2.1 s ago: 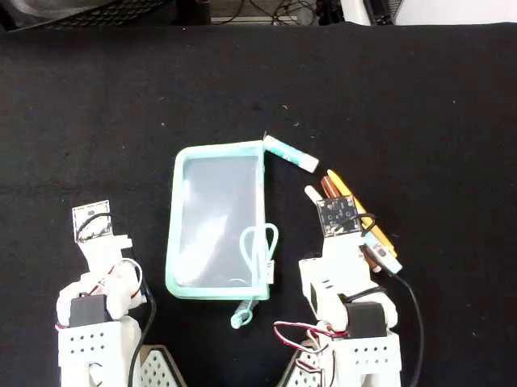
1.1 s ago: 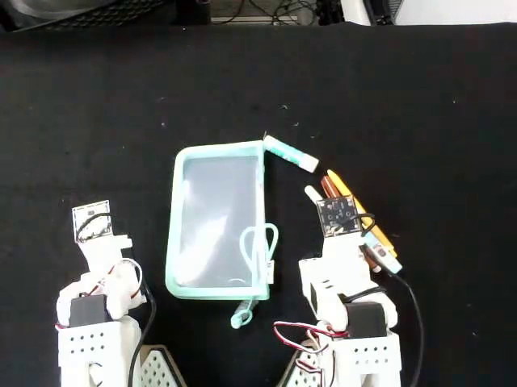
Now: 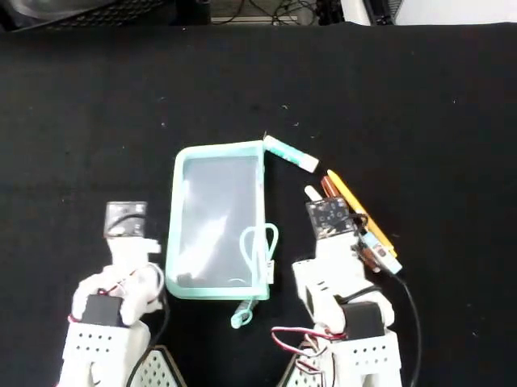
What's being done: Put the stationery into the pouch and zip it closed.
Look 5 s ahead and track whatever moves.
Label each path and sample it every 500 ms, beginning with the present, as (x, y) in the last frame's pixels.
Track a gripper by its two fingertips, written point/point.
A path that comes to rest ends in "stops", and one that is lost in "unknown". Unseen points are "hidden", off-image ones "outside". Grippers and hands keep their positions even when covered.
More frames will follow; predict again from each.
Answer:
mint-edged clear zipper pouch: (218, 222) (215, 224) (212, 225) (210, 227) (207, 228) stops
left gripper: (139, 247)/(128, 246) (139, 241)/(119, 242) (139, 235)/(110, 238) (141, 233)/(107, 235) stops
right gripper: (321, 244)/(330, 242) (292, 247)/(303, 241) (263, 250)/(276, 241) (245, 249)/(273, 222) (257, 243)/(287, 219) (264, 251)/(280, 241) (274, 253)/(287, 244) (293, 244)/(305, 236) (282, 263)/(294, 249) (277, 290)/(291, 266) (269, 286)/(286, 263)

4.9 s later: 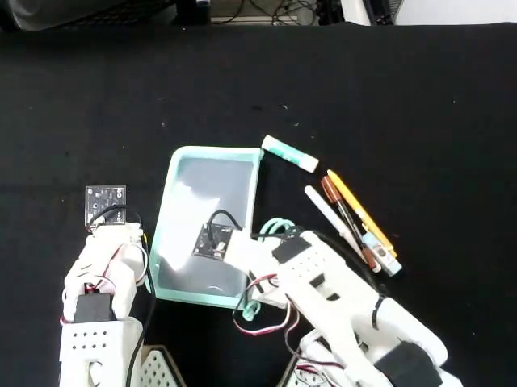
mint-edged clear zipper pouch: (206, 227) (204, 229) (204, 228) (204, 227) (204, 223) (202, 215) (201, 207) stops
right gripper: (269, 290)/(287, 264) (270, 270)/(281, 258) (276, 276)/(291, 255) (266, 295)/(282, 270) (260, 297)/(276, 274) (266, 282)/(282, 261) (271, 266)/(287, 248) (276, 268)/(297, 245) (279, 276)/(307, 239) (272, 277)/(310, 224) (271, 281)/(305, 238)

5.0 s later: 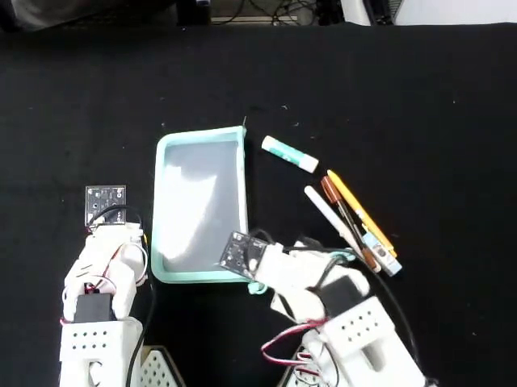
right gripper: (271, 281)/(305, 238) (269, 286)/(295, 244) (270, 287)/(290, 251) (270, 288)/(286, 258) (276, 274)/(288, 254) (278, 270)/(290, 251) (276, 278)/(292, 253) (275, 284)/(292, 253) (274, 283)/(292, 253) (273, 281)/(285, 262) (268, 261)/(276, 252)

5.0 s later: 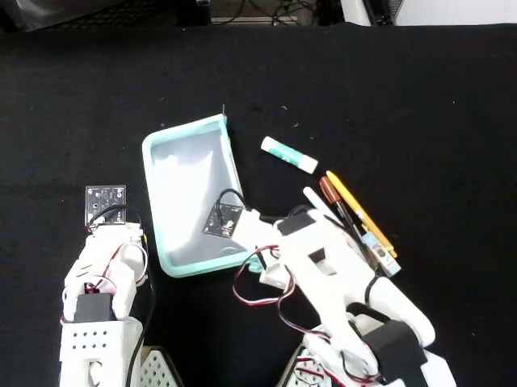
mint-edged clear zipper pouch: (195, 197) (192, 187) (188, 169) (191, 162) (190, 152) (178, 156) (166, 156) (158, 164) (163, 194) (167, 188) (169, 181)
left gripper: (144, 235)/(109, 235) (139, 231)/(112, 226) (139, 208)/(112, 203) (167, 198)/(139, 192) (194, 206)/(153, 196) (195, 194)/(152, 189) (148, 186)/(97, 182) (180, 201)/(124, 193) (187, 201)/(130, 194) (208, 219)/(157, 203) (234, 230)/(168, 209)
right gripper: (268, 261)/(276, 252) (262, 246)/(270, 237) (256, 222)/(264, 214) (263, 210)/(272, 203) (267, 206)/(276, 200) (247, 222)/(256, 214) (226, 241)/(234, 233) (223, 253)/(231, 245) (235, 251)/(242, 242) (248, 225)/(256, 217) (251, 217)/(259, 209)

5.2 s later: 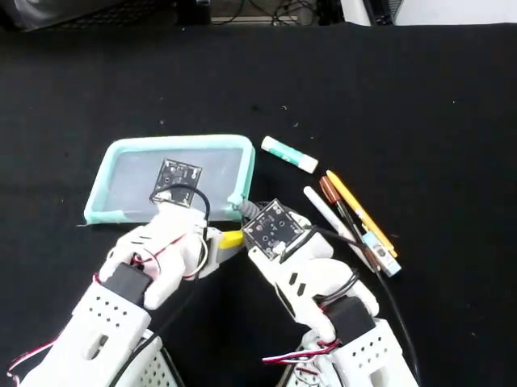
mint-edged clear zipper pouch: (170, 180) (165, 169) (163, 175) (164, 176) (164, 177) (164, 176) (164, 176) (165, 175) stops
left gripper: (245, 234)/(170, 210) (236, 209)/(158, 198) (222, 217)/(151, 205) (227, 217)/(151, 204) (231, 217)/(151, 203) (232, 214)/(152, 204) (233, 212)/(153, 206) (229, 217)/(153, 206) (226, 221)/(152, 206) (223, 226)/(151, 206) (202, 218)/(131, 209)
right gripper: (251, 217)/(259, 209) (251, 217)/(259, 209) (250, 218)/(258, 210) (250, 219)/(258, 211) (250, 221)/(258, 213) (250, 221)/(258, 213) (250, 221)/(258, 213) (249, 223)/(258, 214) (249, 225)/(258, 216) (249, 227)/(258, 217) (255, 228)/(269, 213)

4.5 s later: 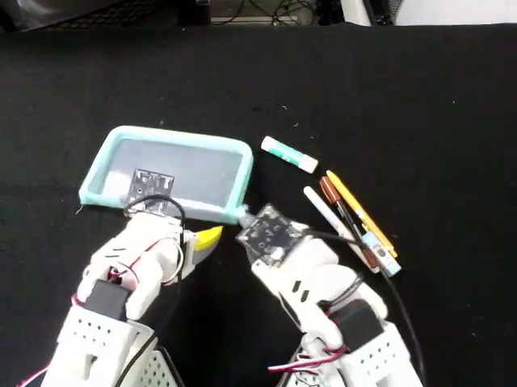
mint-edged clear zipper pouch: (167, 174) (168, 176) (170, 178) (170, 180) (170, 180) (170, 180) (180, 188) (187, 194) (187, 194) (187, 194) (168, 182)
left gripper: (223, 226)/(151, 206) (202, 218)/(131, 209) (180, 210)/(111, 211) (167, 205)/(99, 213) (167, 206)/(99, 213) (167, 207)/(99, 214) (167, 207)/(99, 214) (167, 207)/(99, 214) (167, 207)/(99, 214) (167, 207)/(99, 214) (184, 215)/(116, 214)
right gripper: (249, 227)/(258, 217) (255, 228)/(269, 213) (261, 229)/(280, 208) (262, 231)/(285, 202) (256, 233)/(279, 191) (253, 234)/(277, 186) (268, 244)/(283, 215) (272, 248)/(289, 221) (264, 248)/(284, 209) (260, 245)/(282, 199) (243, 227)/(260, 197)

